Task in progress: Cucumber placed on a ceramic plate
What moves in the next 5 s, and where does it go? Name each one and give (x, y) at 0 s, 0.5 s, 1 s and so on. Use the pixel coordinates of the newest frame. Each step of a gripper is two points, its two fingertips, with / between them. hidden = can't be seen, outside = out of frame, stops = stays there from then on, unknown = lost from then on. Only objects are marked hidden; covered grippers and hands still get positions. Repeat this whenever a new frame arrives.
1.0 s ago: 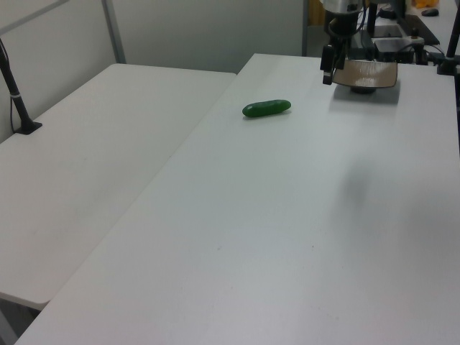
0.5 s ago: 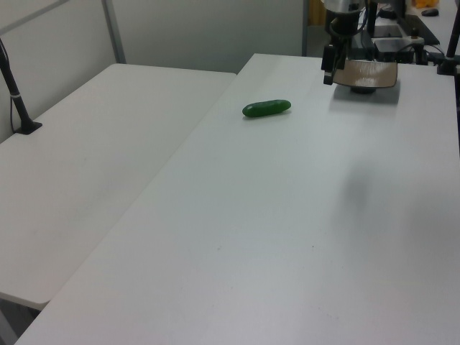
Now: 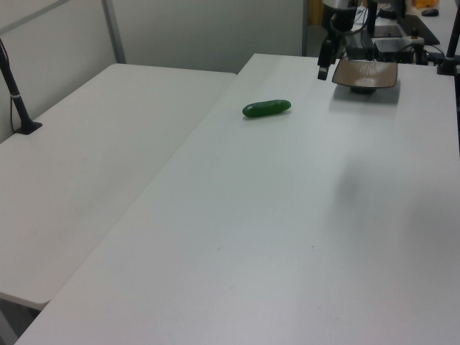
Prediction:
green cucumber: (267, 109) (267, 109) (267, 109) (267, 109) (267, 109) (261, 104) (266, 83) (295, 56) (339, 52) (349, 61) (363, 72)
gripper: (332, 65)/(324, 79) (317, 62)/(315, 79) (300, 70)/(303, 87) (286, 83)/(285, 102) (280, 96)/(278, 114) (276, 102)/(275, 110) (279, 90)/(277, 99) (312, 55)/(310, 63) (356, 48)/(354, 55) (367, 58)/(366, 65) (368, 54)/(367, 67)

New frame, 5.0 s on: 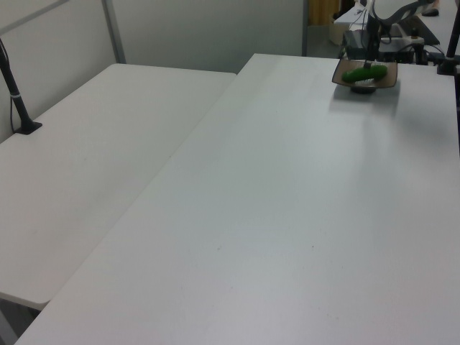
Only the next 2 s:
gripper: (368, 53)/(367, 67) (363, 42)/(357, 54) (355, 36)/(346, 44) (347, 47)/(340, 58) (350, 63)/(345, 77)

